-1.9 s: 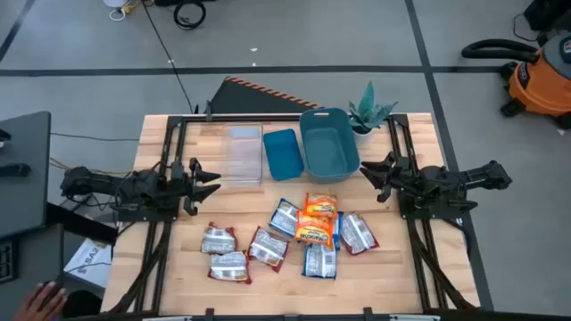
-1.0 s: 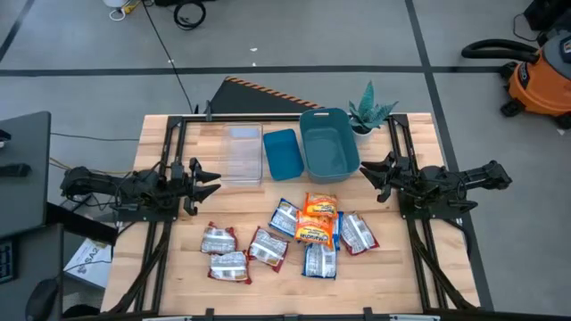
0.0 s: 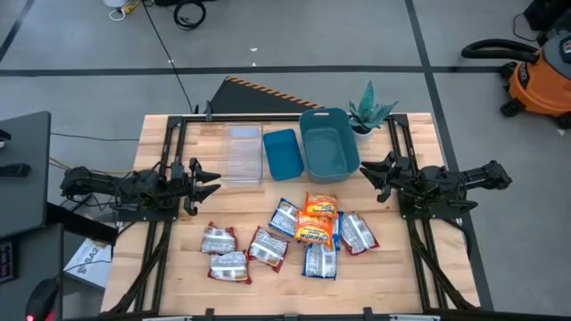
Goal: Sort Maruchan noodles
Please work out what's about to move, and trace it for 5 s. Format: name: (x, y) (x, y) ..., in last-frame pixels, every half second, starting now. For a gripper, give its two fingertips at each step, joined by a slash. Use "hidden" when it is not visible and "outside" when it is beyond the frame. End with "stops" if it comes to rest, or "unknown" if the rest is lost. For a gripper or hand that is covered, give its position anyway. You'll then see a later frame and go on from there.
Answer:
orange noodle packet: (320, 205) (320, 205) (320, 205) (320, 205) (320, 205) (320, 205) (319, 206) (319, 206) (320, 190) (320, 152) (323, 142)
robot's left gripper: (221, 176)/(221, 185) (221, 176)/(221, 185) (219, 174)/(217, 182) (218, 173)/(217, 182) (220, 172)/(219, 180) (228, 169)/(230, 178) (234, 167)/(237, 176) stops
robot's right gripper: (359, 168)/(361, 163) (359, 168)/(361, 163) (360, 167)/(361, 162) (364, 165)/(364, 159) (341, 186)/(342, 179) (325, 206)/(325, 198) (316, 221)/(314, 208) (317, 211)/(316, 207) (319, 198)/(319, 197) (326, 150)/(326, 149) (325, 132)/(325, 129)

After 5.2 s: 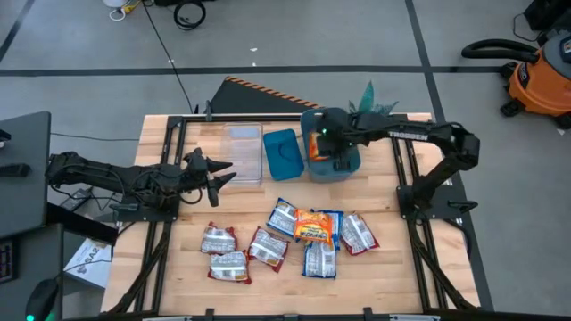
orange noodle packet: (313, 226) (313, 226) (313, 226) (313, 226) (314, 226) (316, 215) (327, 174) (341, 150) (329, 160) stops
robot's left gripper: (233, 164)/(237, 173) (234, 166)/(237, 174) (233, 164)/(237, 173) (233, 164)/(237, 174) (233, 164)/(237, 173) (233, 164)/(237, 173) (233, 164)/(237, 173) (233, 165)/(236, 174) (233, 165)/(236, 174) (243, 182)/(245, 191) (257, 196)/(258, 206)
robot's right gripper: (330, 154)/(329, 148) (320, 182)/(318, 171) (300, 234)/(297, 222) (296, 248)/(291, 236) (296, 235)/(295, 232) (296, 211)/(296, 211) (314, 157)/(314, 156) (339, 135)/(339, 135) (330, 150)/(331, 146) (339, 163)/(340, 158) (339, 197)/(339, 192)

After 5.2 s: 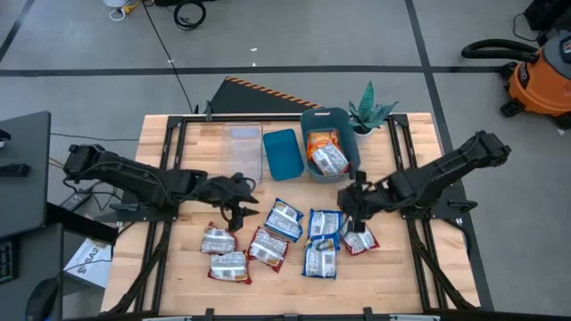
red noodle packet: (219, 240) (219, 240) (219, 240) (219, 240) (222, 235) (230, 213) (237, 172) (239, 162) (241, 164) (243, 167) (244, 170)
robot's left gripper: (259, 204)/(259, 214) (238, 225)/(241, 234) (230, 227)/(236, 234) (228, 227)/(233, 234) (231, 228)/(231, 228) (243, 216)/(243, 216) (247, 159)/(247, 159) (239, 158)/(239, 159) (242, 166)/(242, 166) (239, 157)/(244, 164) (241, 207)/(243, 216)
robot's right gripper: (338, 205)/(338, 200) (322, 200)/(323, 195) (323, 203)/(324, 198) (323, 206)/(323, 201) stops

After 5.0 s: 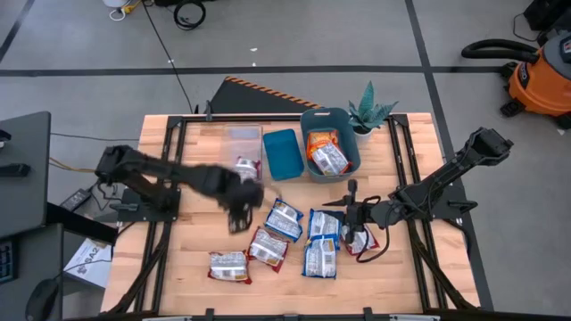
red noodle packet: (229, 267) (229, 267) (229, 267) (229, 265) (228, 260) (227, 233) (248, 191) (246, 143) (244, 130) (244, 144) (244, 158)
robot's left gripper: (241, 207)/(243, 216) (240, 245)/(241, 254) (240, 245)/(242, 254) (239, 250)/(239, 256) (238, 252)/(238, 252) (237, 229)/(237, 229) (250, 179)/(250, 179) (243, 133)/(243, 133) (242, 121)/(242, 122) (245, 129)/(246, 130) (249, 169)/(249, 169)

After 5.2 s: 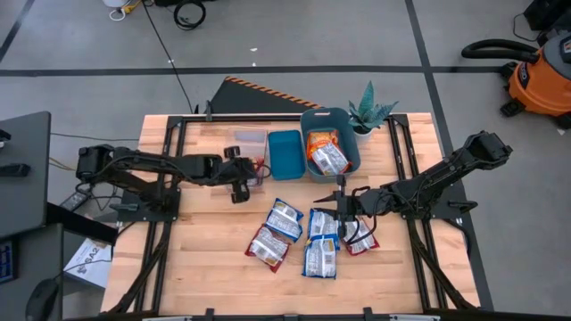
red noodle packet: (268, 249) (268, 249) (268, 249) (268, 249) (268, 249) (268, 249) (268, 248) (269, 248) (266, 239) (259, 203) (251, 151)
robot's left gripper: (250, 173)/(251, 174) (249, 172)/(250, 178) (263, 204)/(263, 213) (260, 239)/(259, 248) (264, 243)/(263, 250) (259, 244)/(259, 245) (251, 237)/(254, 248) (252, 235)/(254, 243) (255, 238)/(255, 238) (255, 190)/(255, 190) (242, 132)/(242, 133)

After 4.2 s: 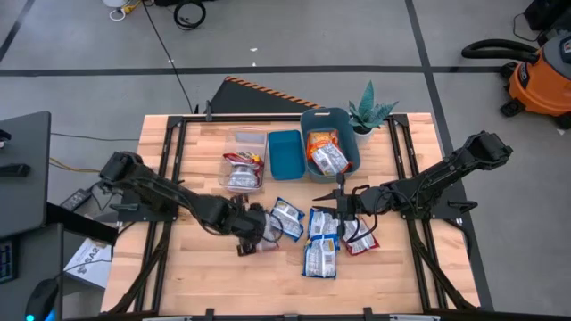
red noodle packet: (264, 234) (256, 182) (250, 142) (248, 145) (247, 148) stops
red noodle packet: (358, 234) (358, 234) (358, 234) (358, 234) (358, 234) (358, 234) (358, 234) (357, 231) (356, 228) (355, 225) (325, 206)
robot's left gripper: (255, 227)/(255, 227) (249, 157)/(249, 157) (241, 136)/(241, 137) (240, 141)/(244, 148) (266, 158)/(268, 168) (268, 173)/(268, 183) (266, 166)/(266, 176) (267, 165)/(267, 176) (268, 170)/(268, 180) (291, 191)/(288, 202) (285, 197)/(284, 207)
robot's right gripper: (312, 206)/(312, 200) (312, 206)/(312, 200) (313, 207)/(313, 201) (313, 207)/(314, 202) (326, 215)/(327, 210) (344, 246)/(343, 239) (347, 260)/(347, 252) (356, 257)/(357, 250) (357, 250)/(357, 249) (351, 216)/(351, 216) (335, 198)/(335, 197)

